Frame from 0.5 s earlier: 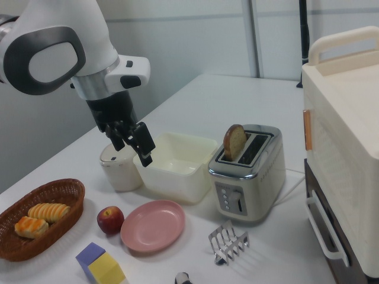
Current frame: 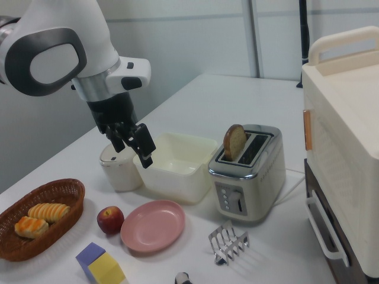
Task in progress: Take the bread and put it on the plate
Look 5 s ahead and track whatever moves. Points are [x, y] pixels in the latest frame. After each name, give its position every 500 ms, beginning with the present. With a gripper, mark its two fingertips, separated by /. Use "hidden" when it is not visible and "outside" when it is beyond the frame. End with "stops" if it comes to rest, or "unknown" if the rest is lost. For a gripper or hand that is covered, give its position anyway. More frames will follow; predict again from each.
slice of toast bread: [236, 150] [236, 150] [236, 150] [236, 150] [236, 150] [236, 150] [236, 150] [234, 139] [232, 120] [229, 102] [165, 133]
gripper: [148, 165]/[123, 151] [159, 160]/[133, 147] [226, 129]/[200, 120] [245, 131]/[220, 128] [238, 130]/[212, 129] [241, 137]/[216, 135] [243, 140]/[219, 137] [235, 142]/[231, 141] [235, 130]/[232, 129] [222, 91]/[219, 91] [163, 117]/[160, 117]

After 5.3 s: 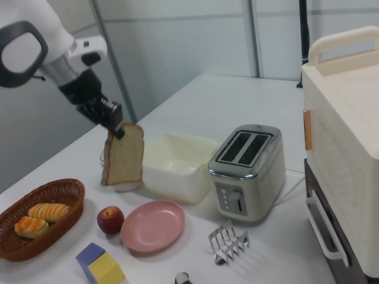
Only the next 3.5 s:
slice of toast bread: [124, 156] [134, 173] [144, 190] [147, 204] [148, 218] [149, 226] stops
gripper: [123, 135]/[120, 135] [135, 170]/[132, 170] [148, 175]/[145, 175] [145, 182]/[142, 182] [152, 182]/[137, 182] [156, 179]/[132, 178] [167, 147]/[142, 140] [173, 153]/[146, 139]

